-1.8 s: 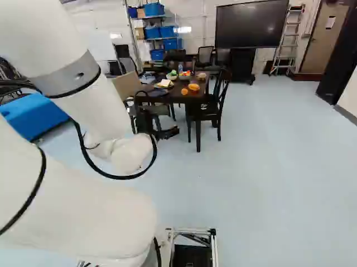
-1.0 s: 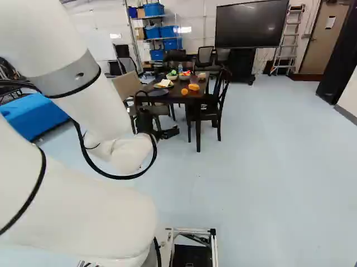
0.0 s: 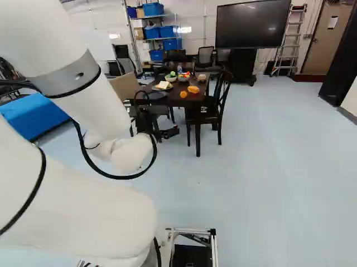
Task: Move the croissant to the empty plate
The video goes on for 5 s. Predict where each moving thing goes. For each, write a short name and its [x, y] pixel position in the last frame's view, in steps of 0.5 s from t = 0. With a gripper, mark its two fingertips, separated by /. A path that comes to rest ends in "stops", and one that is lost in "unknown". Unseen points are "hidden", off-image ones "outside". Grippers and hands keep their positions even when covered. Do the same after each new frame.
golden croissant: [184, 95] [180, 98] [177, 103] [175, 108] [171, 114] [168, 120] [166, 125] stops
black gripper with red fingertips: [147, 126]/[178, 130] [147, 126]/[178, 130] [147, 126]/[178, 130] [147, 126]/[178, 130] [147, 126]/[178, 130] [147, 126]/[178, 129] [147, 126]/[178, 129] [147, 123]/[178, 127] [148, 119]/[178, 122] [148, 112]/[180, 117] [150, 112]/[180, 116]

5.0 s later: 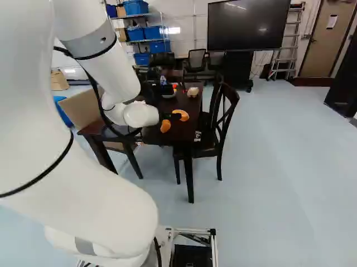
black gripper with red fingertips: [150, 112]/[180, 116] [150, 110]/[181, 113] [150, 107]/[180, 108] [149, 111]/[177, 110] [150, 117]/[175, 116] [151, 122]/[176, 121] [153, 126]/[177, 125] [154, 125]/[177, 123] [157, 124]/[174, 123] stops

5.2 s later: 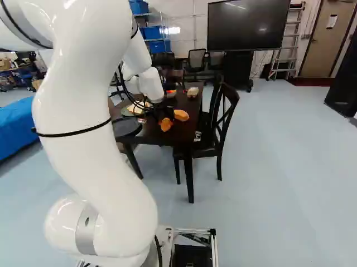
golden croissant: [166, 125] [159, 121] [152, 117] [143, 115] [136, 113] [130, 114] [124, 119] [123, 123] stops
black gripper with red fingertips: [160, 123]/[172, 123] [153, 120]/[166, 119] [145, 116]/[158, 115] [136, 114]/[150, 113] [129, 113]/[142, 112] [123, 114]/[137, 113] [117, 119]/[131, 117] [112, 122]/[129, 118] [106, 122]/[132, 115] [105, 119]/[131, 113] [104, 116]/[130, 110]

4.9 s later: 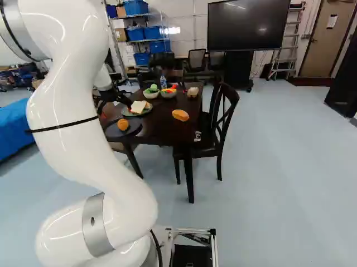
golden croissant: [123, 125] [123, 125] [123, 125] [124, 123] [129, 118] [136, 111] [138, 108] [138, 108] [138, 108] [138, 108] hidden
black gripper with red fingertips: [104, 117]/[130, 110] [103, 113]/[131, 107] [105, 110]/[133, 105] [107, 110]/[135, 105] [107, 110]/[135, 105] [107, 110]/[135, 105] [107, 110]/[135, 105] [108, 110]/[136, 105] [111, 111]/[138, 106] [118, 113]/[144, 108] [125, 114]/[152, 111]

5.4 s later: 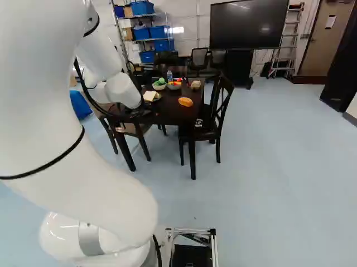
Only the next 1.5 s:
black gripper with red fingertips: [131, 116]/[157, 113] [139, 117]/[168, 116] [144, 118]/[175, 120] [147, 122]/[177, 126]

